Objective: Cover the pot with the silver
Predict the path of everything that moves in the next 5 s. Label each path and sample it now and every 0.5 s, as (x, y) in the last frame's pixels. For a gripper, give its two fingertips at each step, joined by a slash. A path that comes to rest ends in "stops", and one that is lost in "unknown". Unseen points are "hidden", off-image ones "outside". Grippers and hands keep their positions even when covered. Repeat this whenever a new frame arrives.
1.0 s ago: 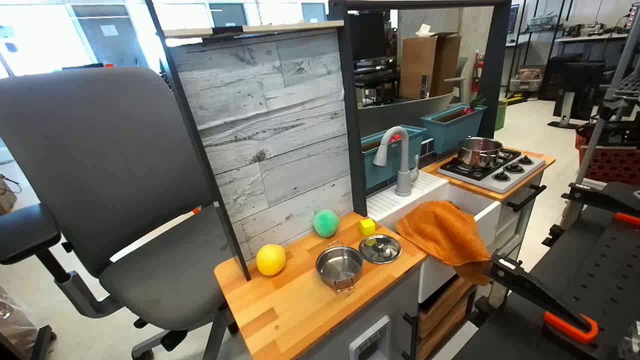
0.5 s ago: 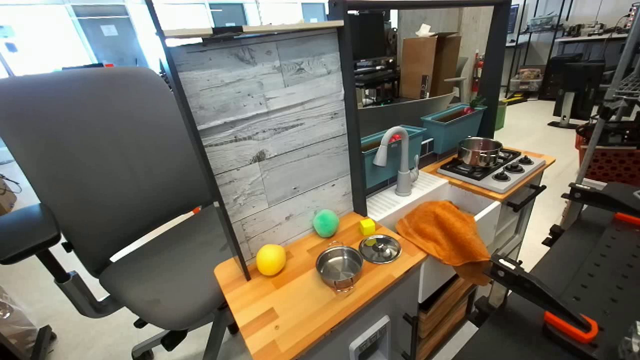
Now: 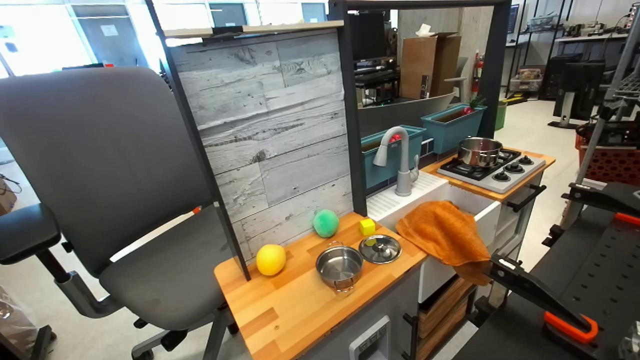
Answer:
gripper: outside (470, 58)/(433, 71) (430, 91)/(401, 105) (401, 128)/(372, 146) (379, 147)/(349, 166) (388, 153)/(360, 172) (415, 170)/(391, 190) (421, 207)/(404, 231) (420, 224)/(406, 250) (402, 218)/(388, 242) (389, 225)/(375, 249)

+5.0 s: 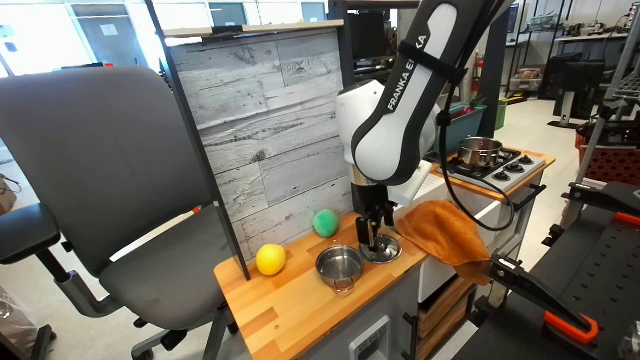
silver pot lid: (380, 249) (380, 249) (378, 249) (378, 248) (383, 249) (377, 245) (369, 240) (361, 239) (353, 256) (345, 260) (337, 264)
gripper: (389, 225)/(375, 249) (381, 239)/(369, 259) (377, 242)/(372, 250) (376, 242)/(372, 249) (380, 242)/(376, 249) (380, 236)/(376, 243) (368, 214)/(364, 221) (357, 235)/(353, 243) (350, 249)/(346, 257) (343, 254)/(339, 262) (334, 256)/(330, 264)

